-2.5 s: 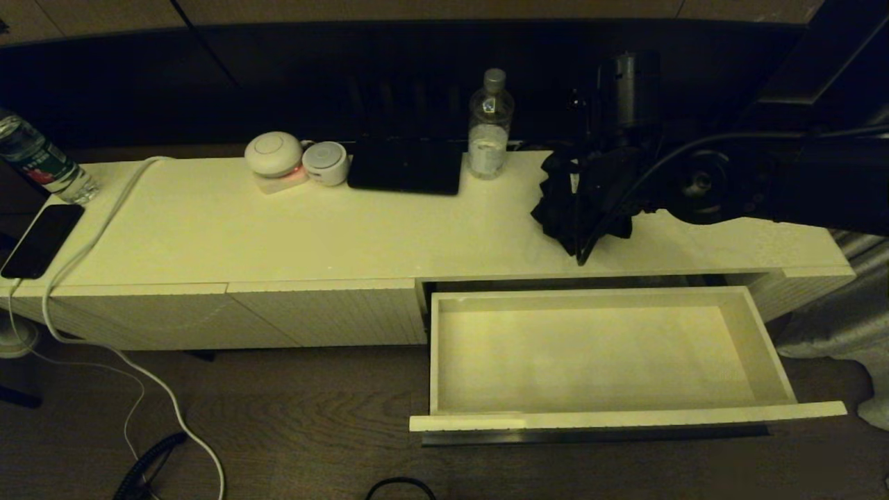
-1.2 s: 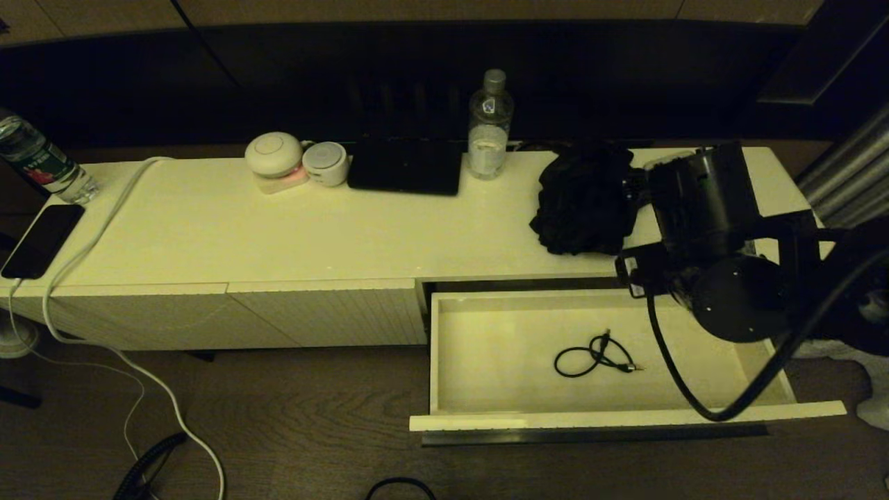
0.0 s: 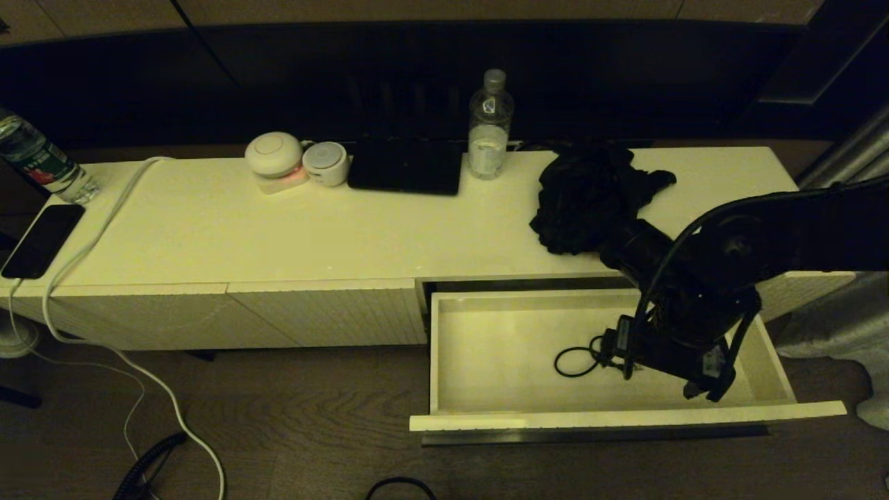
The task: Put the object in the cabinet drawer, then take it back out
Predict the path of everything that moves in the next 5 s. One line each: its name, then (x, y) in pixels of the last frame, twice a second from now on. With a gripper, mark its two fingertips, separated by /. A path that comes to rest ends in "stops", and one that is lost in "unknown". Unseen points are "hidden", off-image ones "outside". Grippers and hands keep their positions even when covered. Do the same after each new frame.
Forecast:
robot's right gripper: (605, 361)/(683, 389) (587, 356)/(659, 374) (595, 347)/(664, 355) (590, 341)/(655, 344) (609, 347)/(666, 326) (634, 336)/(666, 287) (649, 343)/(656, 282) (659, 364)/(651, 301) (653, 375)/(643, 314) (653, 399)/(638, 337) (647, 399)/(633, 338)

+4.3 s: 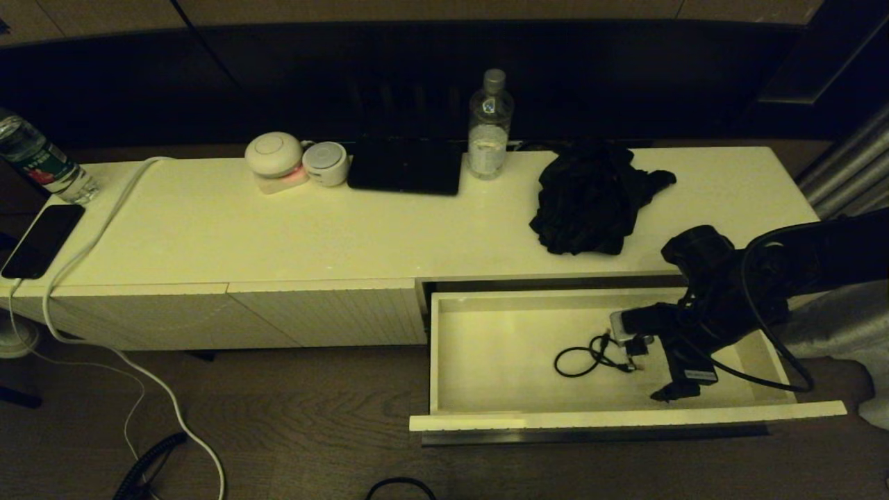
robot's right gripper: (653, 395)/(639, 332) (650, 401)/(635, 339) (642, 389)/(629, 329) (641, 382)/(630, 324) (639, 372)/(631, 316) (631, 363)/(624, 310) (619, 351)/(617, 299) (617, 355)/(614, 304) (623, 369)/(617, 316) (619, 378)/(611, 324) (621, 382)/(612, 328)

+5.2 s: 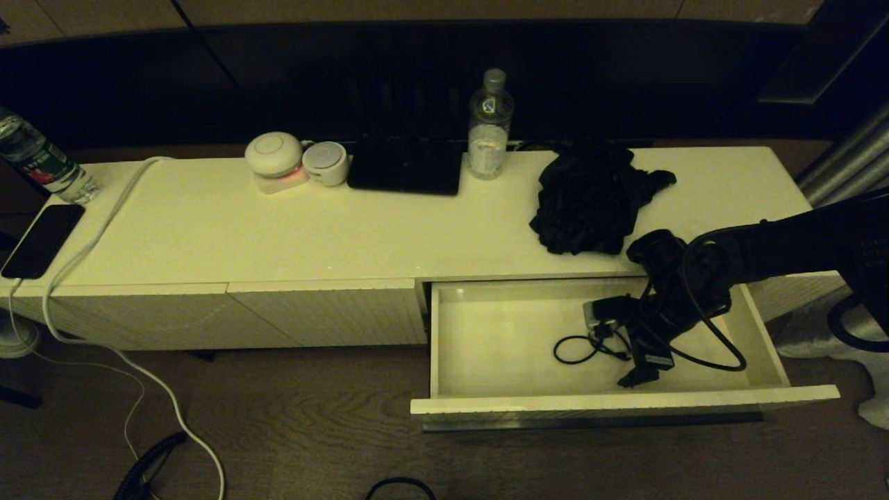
robot's right gripper: (620, 382)/(612, 328) (622, 381)/(614, 328) (626, 380)/(618, 327) (630, 380)/(623, 327) (635, 377)/(628, 323) (634, 373)/(628, 320) (637, 379)/(630, 325) (639, 370)/(633, 317) (637, 364)/(632, 312) (629, 362)/(624, 309) (620, 364)/(614, 311)

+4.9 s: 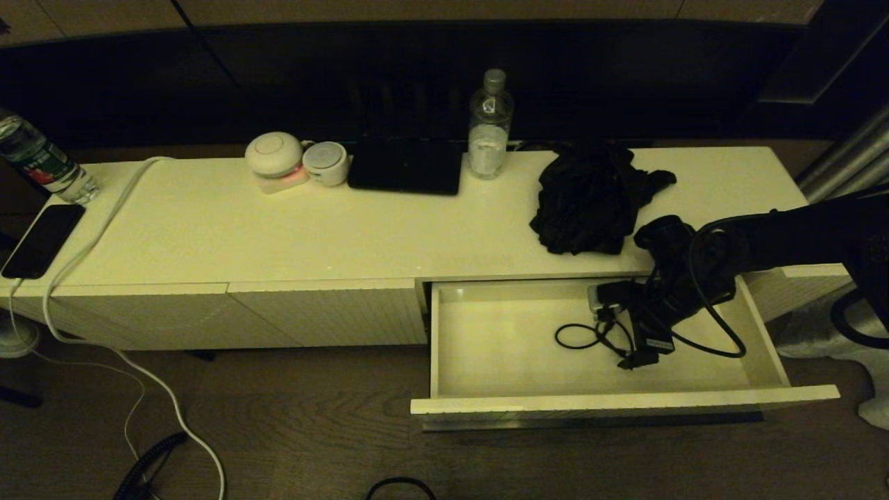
robot's right gripper: (621, 364)/(615, 311) (618, 362)/(612, 309) (615, 359)/(609, 307) (613, 360)/(608, 308) (611, 359)/(607, 309) (610, 359)/(606, 308) (607, 358)/(603, 310) (604, 335)/(603, 325) (602, 333)/(602, 332) stops

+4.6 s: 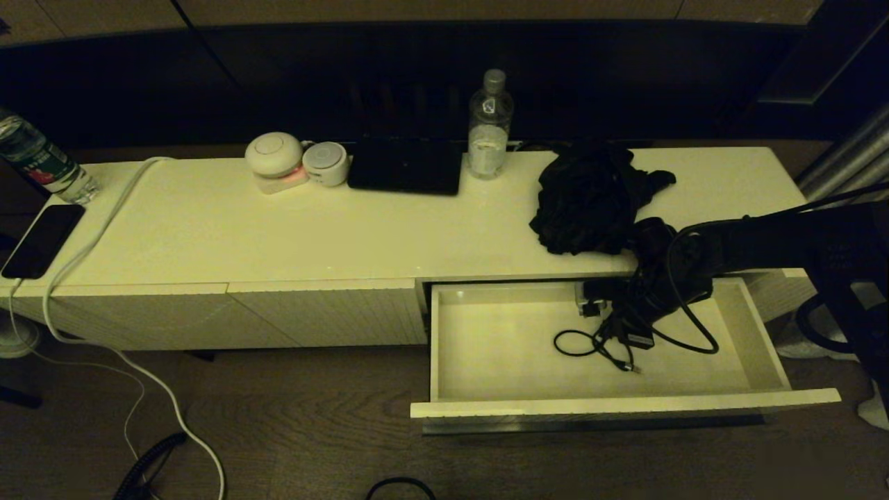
short black cable: (596, 346) (603, 355) (610, 363) (623, 366) (641, 364) (664, 338) (690, 294) (712, 262) (728, 245) (732, 226) (737, 226)
robot's right gripper: (601, 333)/(601, 331) (604, 337)/(604, 336) (616, 347)/(616, 346) (634, 352)/(634, 350) (655, 351)/(655, 349) (683, 333)/(683, 331) (713, 282)/(714, 280) (749, 247)/(750, 245) (769, 240)/(771, 239) (759, 224)/(761, 223) (765, 215)/(767, 214)

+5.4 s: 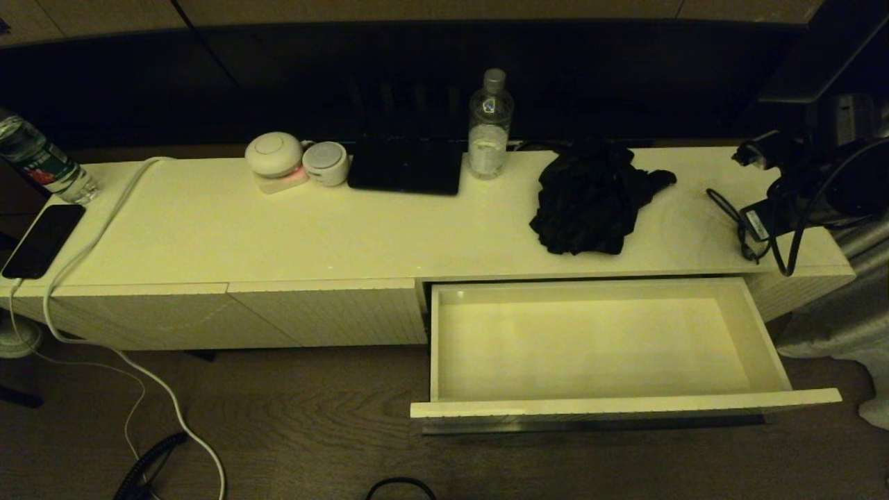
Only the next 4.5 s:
white cabinet drawer: (610, 349) (610, 349) (610, 349) (610, 349) (610, 349) (610, 349) (608, 342) (605, 331) (599, 304) (592, 275)
robot's right gripper: (750, 222)/(776, 212) (739, 224)/(795, 206) (744, 286)/(797, 249) (758, 385)/(759, 382) (730, 493)/(730, 491) (689, 495)/(689, 493) (665, 442)/(665, 441) (659, 408)/(660, 406) (650, 360)/(651, 359) (640, 317)/(641, 317)

